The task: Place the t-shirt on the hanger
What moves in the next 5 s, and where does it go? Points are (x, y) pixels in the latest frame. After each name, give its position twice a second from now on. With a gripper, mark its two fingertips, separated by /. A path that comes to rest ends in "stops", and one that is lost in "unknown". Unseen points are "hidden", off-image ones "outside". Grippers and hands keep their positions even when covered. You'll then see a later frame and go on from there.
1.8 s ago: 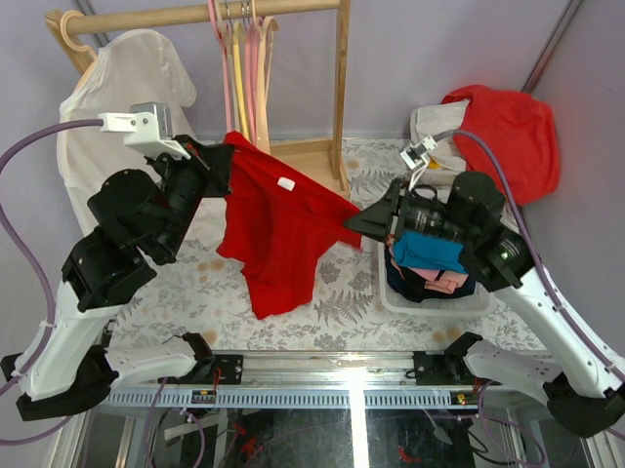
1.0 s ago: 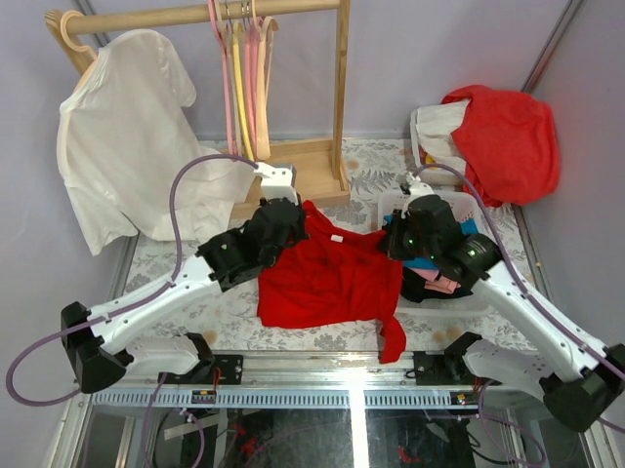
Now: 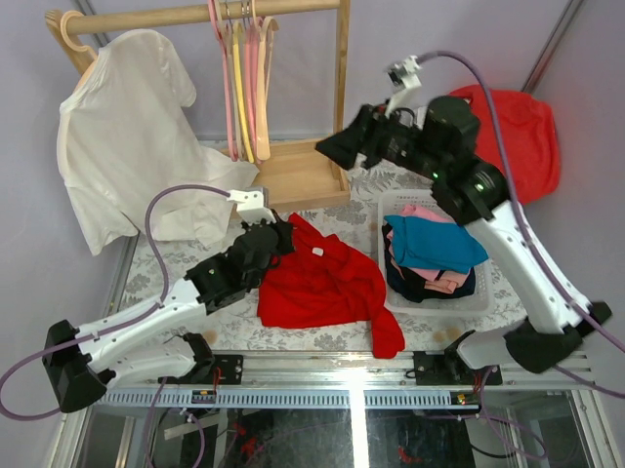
peach hanger: (263, 80) (263, 80) (263, 80) (263, 76) (266, 72) (270, 71) (273, 72) (283, 73) (293, 74) (304, 76) (306, 75)
robot's left gripper: (290, 224)/(290, 224) (287, 224)/(287, 224) (283, 226)/(283, 226) (282, 227)/(282, 227) (282, 227)/(282, 227) (278, 226)/(278, 226) stops
robot's right gripper: (317, 145)/(335, 138) (267, 116)/(282, 110) (255, 103)/(264, 100) (255, 106)/(259, 104) (261, 101)/(263, 100) (270, 98)/(272, 97) (276, 83)/(276, 83) (290, 95)/(290, 95) (301, 89)/(301, 89) (306, 92)/(307, 93) (303, 84)/(310, 89)

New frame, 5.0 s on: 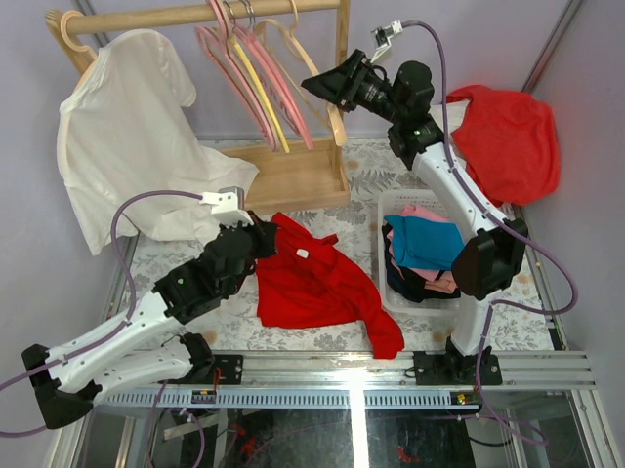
peach hanger: (306, 75) (309, 72) (313, 72) (317, 73) (321, 73) (344, 96) (390, 152) (393, 223) (380, 286) (373, 288) (374, 288)
robot's left gripper: (275, 224)/(275, 224) (274, 224)/(274, 224) (272, 224)/(272, 224) (271, 224)/(271, 224) (271, 224)/(271, 224) (273, 225)/(273, 225) (278, 224)/(278, 224) (282, 220)/(282, 220) (283, 215)/(283, 215) (291, 205)/(291, 205) (293, 200)/(293, 200)
robot's right gripper: (303, 82)/(311, 87) (301, 72)/(314, 75) (299, 88)/(302, 88) (297, 91)/(299, 91) (303, 86)/(305, 85) (326, 114)/(327, 114) (381, 188)/(382, 186) (402, 312)/(402, 310) (394, 333)/(394, 332) stops

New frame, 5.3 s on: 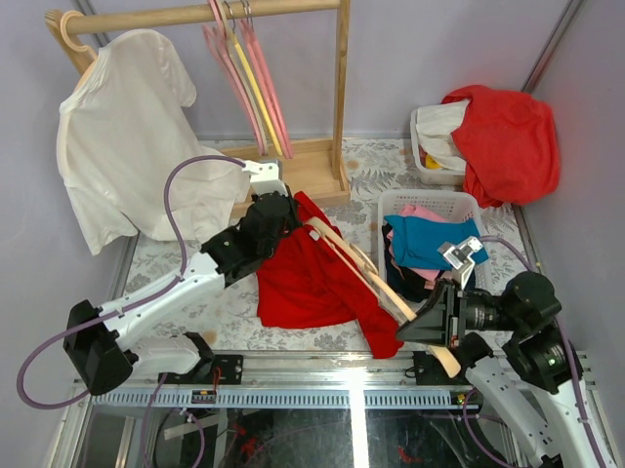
red t-shirt: (318, 278) (318, 275) (318, 275) (317, 272) (316, 267) (315, 265) (315, 265) (314, 265) (312, 267) (308, 268) (292, 268)
peach hanger: (375, 288) (373, 286) (372, 280) (370, 272) (368, 263) (367, 257) (368, 264) (369, 276) (364, 278) (353, 271) (344, 252)
robot's left gripper: (294, 200)/(294, 200) (295, 196)/(295, 196) (295, 196)/(295, 196) (298, 197)/(298, 197) (302, 198)/(302, 198) (302, 191)/(302, 191) (300, 186)/(300, 186) (302, 190)/(302, 190) (303, 194)/(303, 194) (308, 203)/(308, 203) (282, 167)/(283, 167)
robot's right gripper: (395, 333)/(395, 332) (385, 329)/(385, 329) (389, 319)/(389, 318) (381, 323)/(381, 322) (376, 296)/(376, 296) (383, 299)/(382, 297) (379, 313)/(379, 312) (386, 327)/(385, 326) (375, 318)/(375, 318) (364, 301)/(363, 301) (372, 298)/(371, 297)

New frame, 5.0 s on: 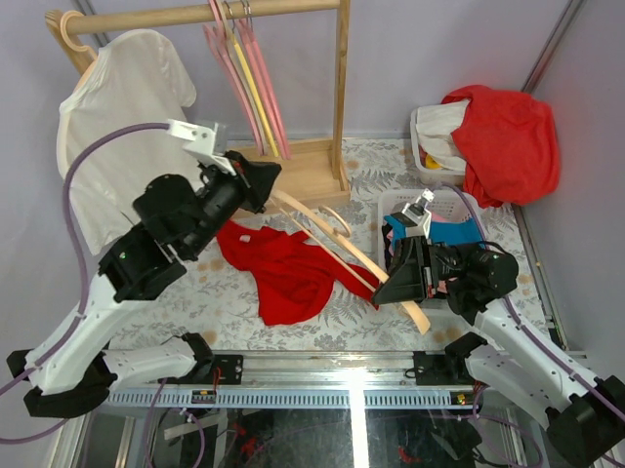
peach hanger: (343, 251) (349, 256) (355, 261) (355, 262) (355, 263) (347, 265) (333, 267) (320, 269) (313, 270) (311, 271) (309, 263)
robot's left gripper: (279, 164)/(280, 164) (256, 230)/(267, 229) (221, 246)/(234, 237) (221, 246)/(233, 236) (223, 246)/(228, 242) (223, 232)/(223, 232) (223, 237)/(223, 237) (229, 239)/(229, 239) (233, 236)/(233, 236) (235, 218)/(235, 218) (227, 233)/(235, 227)
robot's right gripper: (372, 298)/(371, 297) (359, 290)/(358, 290) (365, 301)/(364, 301) (364, 303)/(364, 302) (364, 303)/(364, 302) (363, 303)/(363, 303) (351, 296)/(351, 296) (337, 299)/(336, 300) (331, 296)/(330, 296) (330, 298)/(329, 299) (329, 292)/(328, 292)

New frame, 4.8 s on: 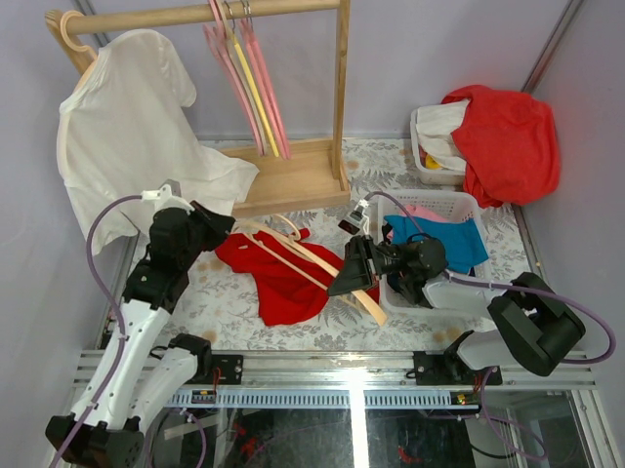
peach hanger: (307, 264) (315, 262) (323, 259) (329, 257) (329, 256) (328, 256) (329, 257) (323, 258) (307, 267) (302, 264) (302, 248)
robot's left gripper: (233, 218)/(234, 218) (226, 255)/(240, 244) (221, 249)/(238, 234) (219, 249)/(236, 235) (219, 238)/(235, 223) (224, 251)/(238, 238) (227, 257)/(231, 253) (225, 241)/(225, 241) (226, 229)/(226, 229) (237, 220)/(237, 220) (246, 198)/(246, 198)
robot's right gripper: (327, 291)/(326, 291) (333, 285)/(333, 285) (335, 286)/(335, 286) (336, 285)/(336, 285) (336, 284)/(336, 284) (336, 284)/(336, 284) (337, 285)/(336, 285) (335, 284)/(335, 284) (320, 295)/(320, 296) (308, 294)/(308, 294) (309, 275)/(308, 275)

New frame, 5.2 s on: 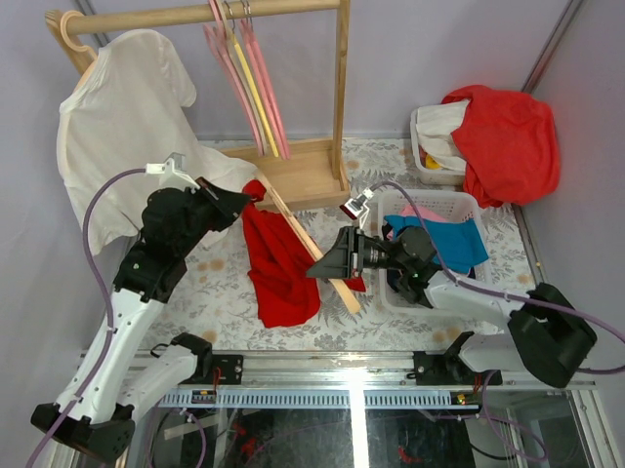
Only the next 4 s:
red t-shirt: (284, 259) (288, 268) (289, 273) (290, 275) (290, 275) (287, 271) (284, 271) (267, 255) (242, 230)
peach hanger: (304, 240) (333, 253) (339, 278) (331, 289) (322, 292) (307, 280) (301, 279) (295, 267) (289, 249)
robot's left gripper: (249, 196)/(249, 196) (252, 211)/(252, 211) (253, 224)/(253, 224) (251, 230)/(251, 230) (251, 229)/(251, 229) (250, 222)/(250, 222) (252, 223)/(252, 223) (255, 208)/(255, 208) (257, 175)/(257, 175)
robot's right gripper: (306, 272)/(305, 272) (334, 294)/(333, 294) (347, 321)/(347, 321) (352, 329)/(351, 329) (343, 339)/(342, 339) (314, 310)/(313, 310) (306, 309)/(305, 310) (300, 303)/(299, 303) (301, 291)/(299, 291)

